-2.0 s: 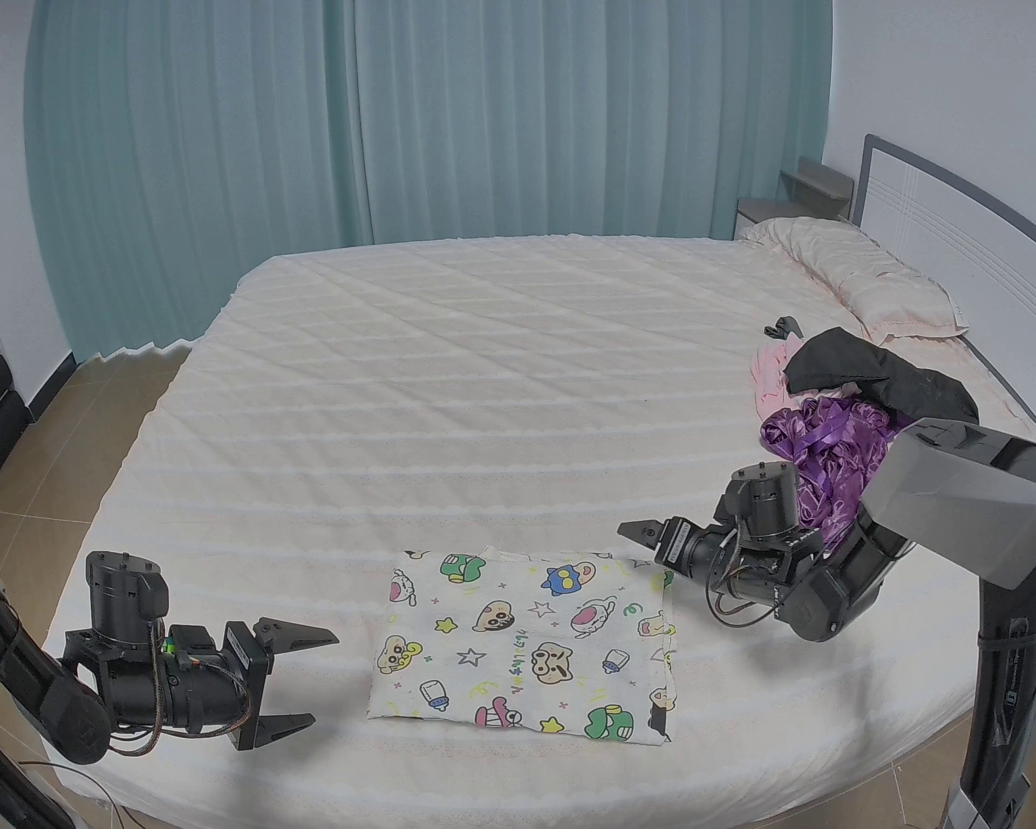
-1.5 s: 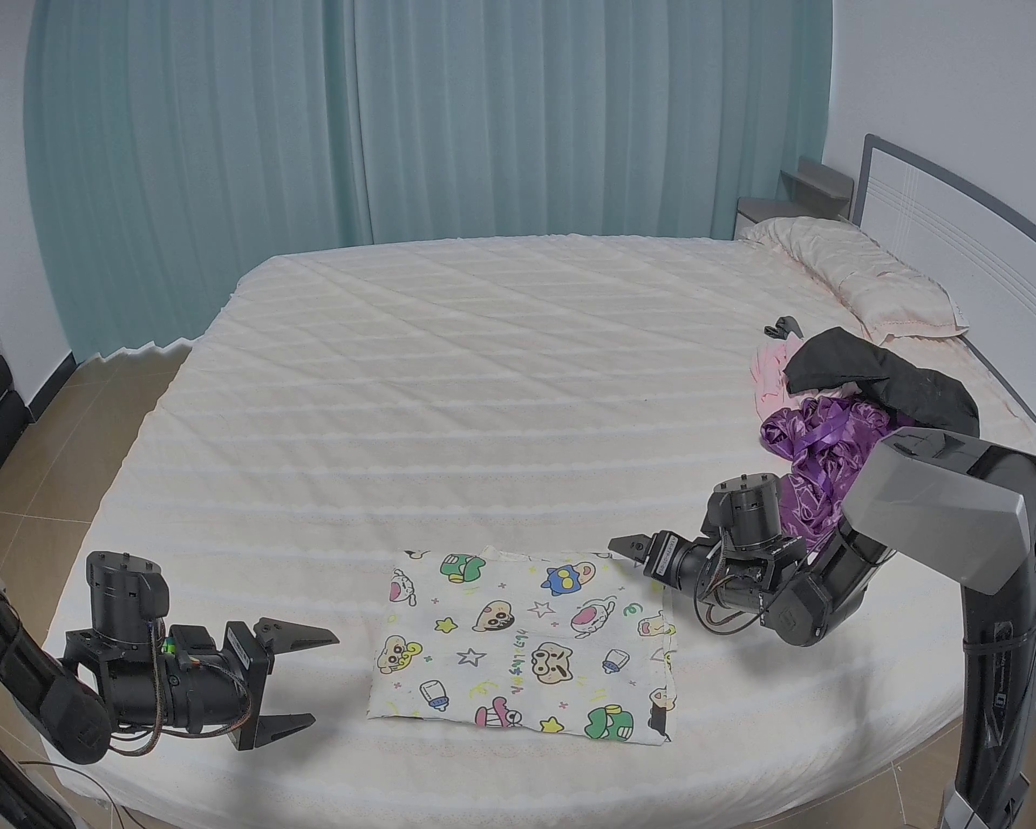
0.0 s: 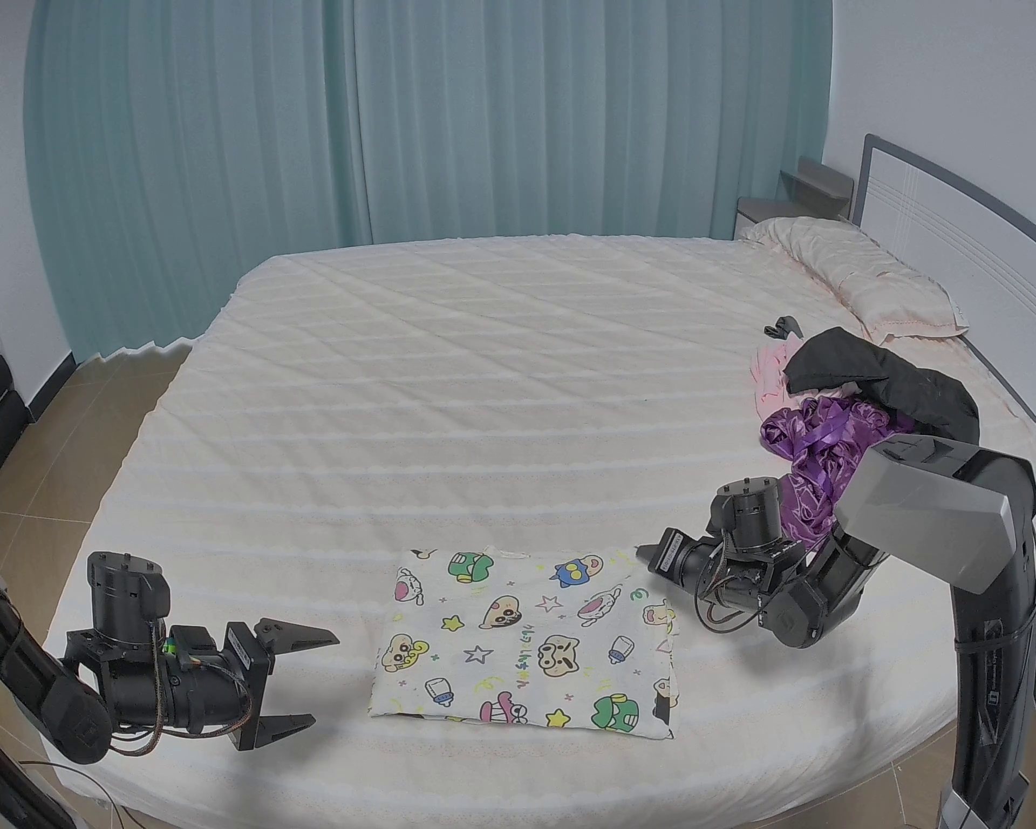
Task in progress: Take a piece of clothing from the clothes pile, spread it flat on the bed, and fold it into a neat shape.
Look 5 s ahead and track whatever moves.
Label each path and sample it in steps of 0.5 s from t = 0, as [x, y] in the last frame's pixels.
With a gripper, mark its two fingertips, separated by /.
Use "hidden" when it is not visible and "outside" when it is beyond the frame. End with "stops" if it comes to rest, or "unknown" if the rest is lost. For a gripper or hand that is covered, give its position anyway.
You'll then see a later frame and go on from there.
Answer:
white cartoon-print garment: [529, 638] [529, 638] [529, 638] [529, 638] [529, 638] [531, 641] [534, 643] [538, 644] [545, 648] [549, 652] [552, 654]
robot's left gripper: [313, 717]/[335, 641] [314, 705]/[337, 628] [338, 614]/[385, 559] [382, 636]/[445, 605] [410, 640]/[468, 601] [443, 631]/[449, 627] [443, 623]/[449, 617] [446, 621]/[453, 616] [451, 624]/[457, 618] [453, 629]/[459, 623] [456, 632]/[462, 627]
robot's right gripper: [642, 551]/[657, 559] [644, 569]/[699, 600] [641, 600]/[697, 627] [602, 621]/[663, 639] [573, 627]/[635, 642] [596, 629]/[601, 630] [610, 628]/[615, 629] [615, 622]/[619, 624] [627, 619]/[631, 621] [631, 618]/[636, 620] [635, 618]/[640, 620]

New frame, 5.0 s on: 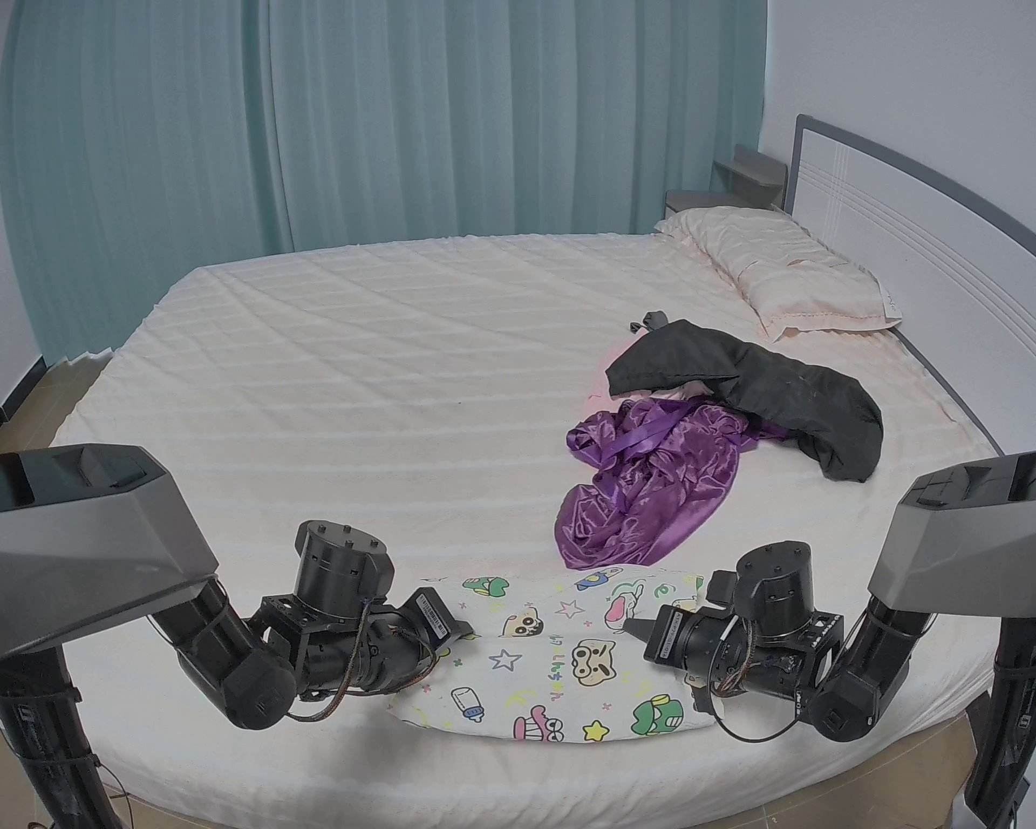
robot's left gripper: [456, 632]/[462, 627] [457, 634]/[463, 628] [457, 630]/[463, 624] [442, 644]/[461, 626] [381, 656]/[433, 603] [368, 639]/[417, 582] [379, 637]/[427, 579] [411, 625]/[456, 559] [435, 652]/[484, 592] [435, 673]/[493, 623] [430, 662]/[485, 607]
robot's right gripper: [635, 618]/[640, 620] [636, 617]/[641, 619] [641, 612]/[646, 613] [637, 613]/[655, 619] [643, 633]/[705, 643] [652, 708]/[714, 692] [701, 725]/[703, 724] [683, 735]/[724, 715] [674, 711]/[737, 684] [682, 636]/[742, 631] [651, 567]/[704, 589]

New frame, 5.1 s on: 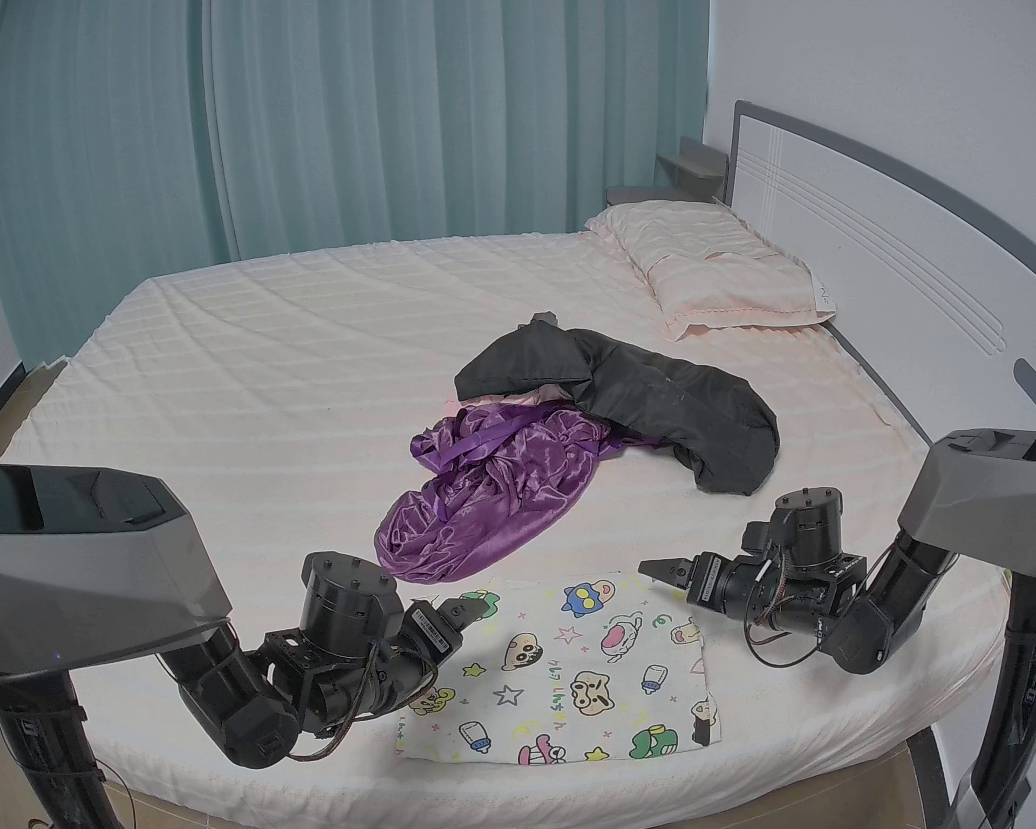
robot's left gripper: [428, 661]/[483, 607] [425, 662]/[481, 608] [426, 664]/[481, 611] [423, 662]/[478, 608] [361, 566]/[415, 506] [204, 488]/[267, 424] [31, 507]/[80, 451] outside outside outside outside/[42, 679]
robot's right gripper: [644, 566]/[697, 587] [644, 576]/[683, 592] [680, 571]/[682, 572] [671, 559]/[704, 576] [716, 493]/[765, 526] [824, 474]/[876, 503] [921, 564]/[964, 570] [938, 693]/[986, 670] [970, 683]/[1020, 660] [996, 668]/outside [982, 688]/outside

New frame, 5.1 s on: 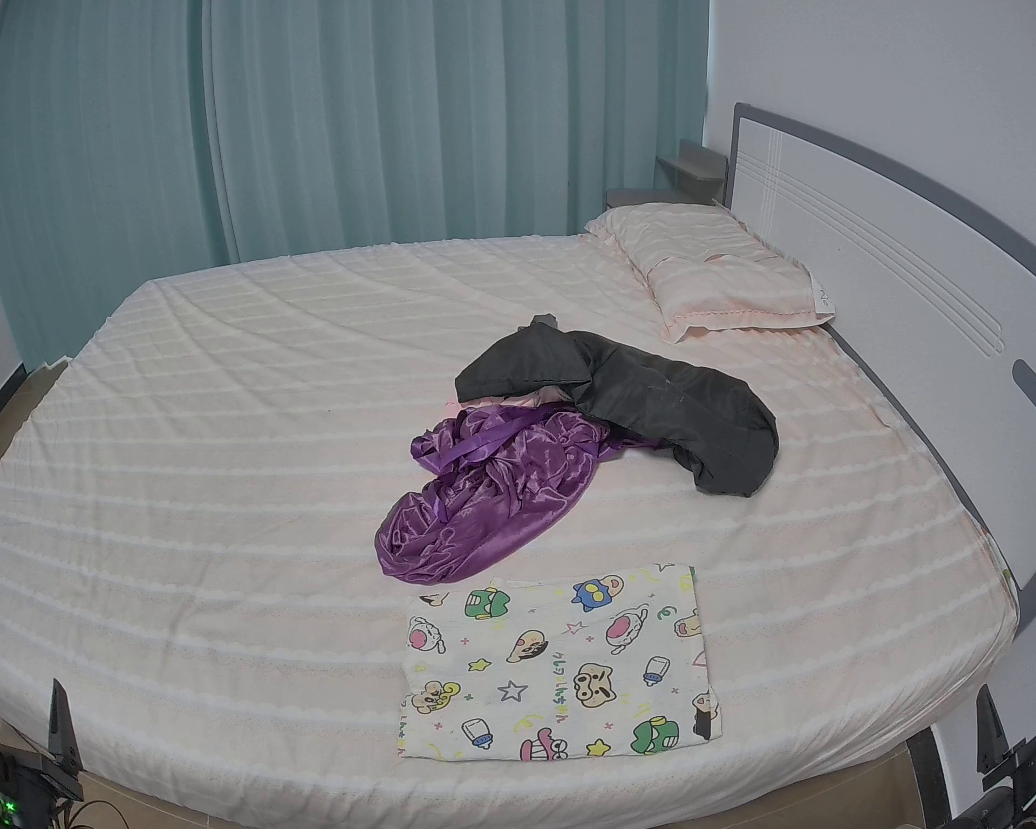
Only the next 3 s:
robot's left gripper: outside/[57, 683] [45, 687]/[121, 728] [46, 689]/[119, 727] stops
robot's right gripper: [986, 684]/outside [976, 695]/[1033, 656] [1006, 668]/outside [972, 700]/[1032, 653] [965, 707]/[1022, 664] stops

